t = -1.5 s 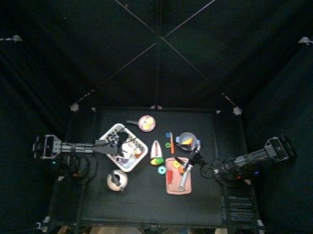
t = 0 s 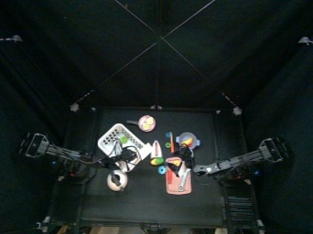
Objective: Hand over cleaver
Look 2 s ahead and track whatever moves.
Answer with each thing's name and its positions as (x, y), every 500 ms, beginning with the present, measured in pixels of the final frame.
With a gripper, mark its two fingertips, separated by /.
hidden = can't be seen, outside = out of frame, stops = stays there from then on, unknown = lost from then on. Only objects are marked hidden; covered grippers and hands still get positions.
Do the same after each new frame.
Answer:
white toy cleaver: (142, 153) (143, 165) stops
left gripper: (137, 159)/(135, 157) (137, 169)/(135, 166) (137, 171)/(136, 169) stops
right gripper: (178, 177)/(167, 164) (169, 178)/(161, 167) (158, 170)/(159, 160) (150, 164)/(154, 157) (149, 162)/(151, 159)

